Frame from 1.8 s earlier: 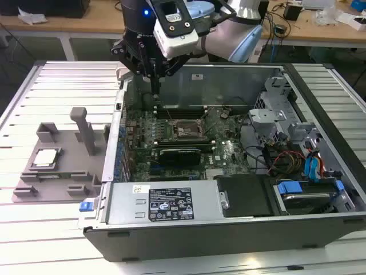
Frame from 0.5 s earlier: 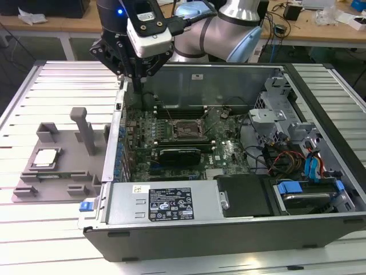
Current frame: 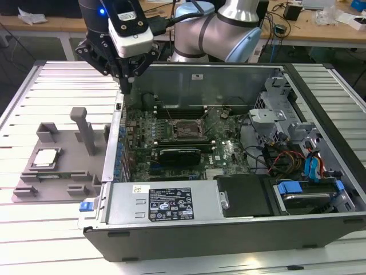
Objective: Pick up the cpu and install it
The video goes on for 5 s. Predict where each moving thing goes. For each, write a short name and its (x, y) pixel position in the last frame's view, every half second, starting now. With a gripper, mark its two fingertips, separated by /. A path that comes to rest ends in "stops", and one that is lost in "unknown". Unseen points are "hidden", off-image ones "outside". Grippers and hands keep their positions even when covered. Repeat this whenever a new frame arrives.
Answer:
gripper: (130, 95)/(129, 95) (123, 96)/(122, 96) (118, 96)/(118, 96) (106, 96)/(105, 96) (98, 96)/(98, 96) (92, 96)/(92, 96) (88, 96)/(88, 96) (85, 96)/(84, 96) (79, 96)/(79, 96) (71, 96)/(70, 96) (61, 96)/(60, 96)

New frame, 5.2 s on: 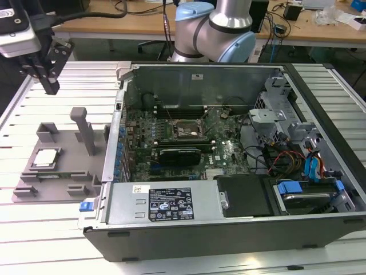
gripper: (57, 96)/(57, 96) (47, 96)/(47, 96) (38, 96)/(38, 96) (27, 97)/(27, 97) (16, 97)/(16, 97) (8, 97)/(8, 97) (8, 97)/(8, 97) (8, 97)/(7, 97) (12, 97)/(4, 97) (21, 96)/outside (21, 96)/outside

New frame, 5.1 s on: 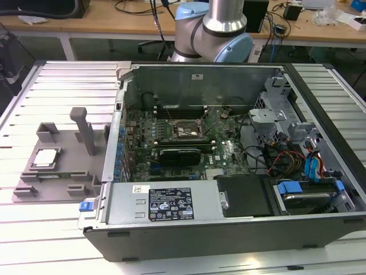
gripper: (21, 97)/outside (20, 98)/outside (23, 97)/outside (26, 102)/outside (28, 106)/outside (30, 109)/outside (31, 111)/outside (33, 115)/outside (35, 118)/(0, 117) (37, 122)/(3, 121) (38, 124)/(5, 123)

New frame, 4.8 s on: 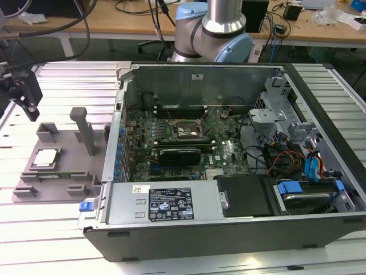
gripper: (38, 123)/(4, 122) (40, 127)/(7, 126) (42, 130)/(9, 130) (45, 133)/(13, 133) (46, 135)/(14, 135) (48, 137)/(16, 137) (49, 138)/(18, 138) (50, 140)/(19, 140) (51, 141)/(21, 141) (53, 142)/(22, 142) (54, 144)/(23, 144)

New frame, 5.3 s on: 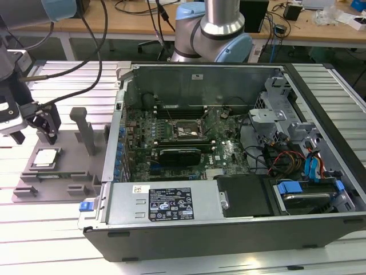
gripper: (54, 145)/(24, 145) (56, 147)/(26, 147) (58, 152)/(29, 152) (59, 154)/(30, 154) (60, 156)/(31, 156) (61, 158)/(33, 159) (60, 160)/(32, 160) stops

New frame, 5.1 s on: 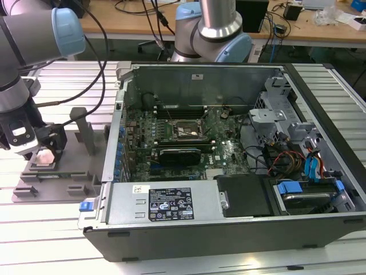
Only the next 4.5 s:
silver square CPU chip: (45, 157) (45, 157) (45, 157) (45, 157) (45, 157) (45, 157) (45, 157) (45, 157) (44, 156) (39, 150)
gripper: (59, 160)/(31, 161) (59, 159)/(31, 159) (59, 159)/(31, 159) (59, 160)/(31, 161) (60, 160)/(32, 161) (60, 160)/(32, 161) (58, 161)/(34, 162) (56, 161)/(36, 162) (56, 161)/(36, 161) (52, 155)/(32, 155)

